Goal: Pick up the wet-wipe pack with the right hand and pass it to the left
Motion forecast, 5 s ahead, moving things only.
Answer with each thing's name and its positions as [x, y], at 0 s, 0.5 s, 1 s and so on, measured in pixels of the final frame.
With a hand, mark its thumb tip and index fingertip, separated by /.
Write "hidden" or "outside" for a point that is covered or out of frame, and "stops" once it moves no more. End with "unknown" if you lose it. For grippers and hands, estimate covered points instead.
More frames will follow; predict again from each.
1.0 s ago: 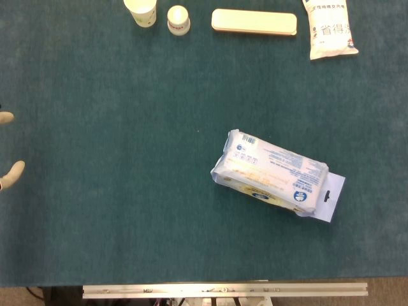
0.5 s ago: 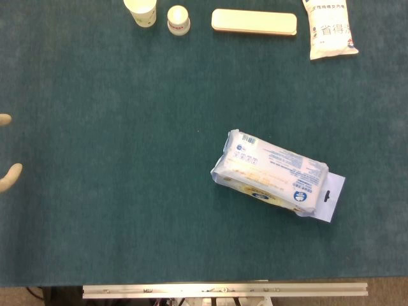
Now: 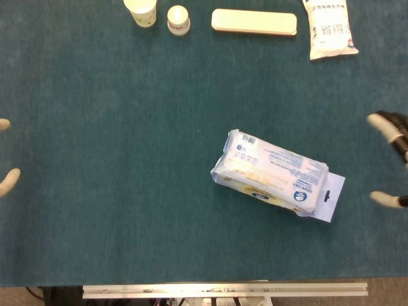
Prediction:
lavender wet-wipe pack: [275, 175] [275, 175] [275, 175] [273, 160] [274, 162] [270, 156] [262, 145] [246, 133] [204, 133] [171, 135] [154, 133]
left robot hand: [18, 171]/[8, 124] [17, 176]/[9, 129] [13, 178]/[5, 130] [14, 180]/[7, 132] [16, 181]/[9, 134] [15, 181]/[9, 134] [33, 171]/[30, 118] [64, 165]/[67, 96] [87, 166]/[92, 86] [101, 166]/[109, 83] [110, 163]/[116, 84]
right robot hand: [372, 195]/[369, 117] [323, 204]/[305, 134] [300, 210]/[283, 145] [301, 181]/[285, 116] [302, 182]/[288, 118] [295, 175]/[281, 127] [290, 163]/[271, 117] [276, 142]/[252, 95] [239, 139]/[210, 93] [204, 139]/[178, 95] [187, 139]/[163, 95]

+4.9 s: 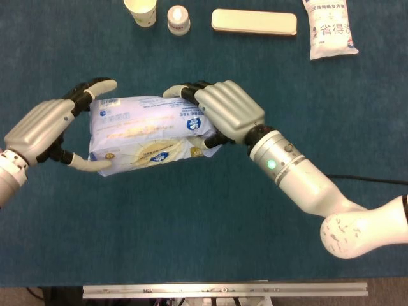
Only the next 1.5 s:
lavender wet-wipe pack: [156, 133] [148, 135] [145, 134] [141, 130]
left robot hand: [110, 163]/[115, 84] [111, 161]/[120, 87] [110, 152]/[119, 98] [105, 152]/[109, 98]
right robot hand: [188, 139]/[164, 95] [182, 138]/[157, 93] [181, 140]/[157, 95] [201, 146]/[171, 78]

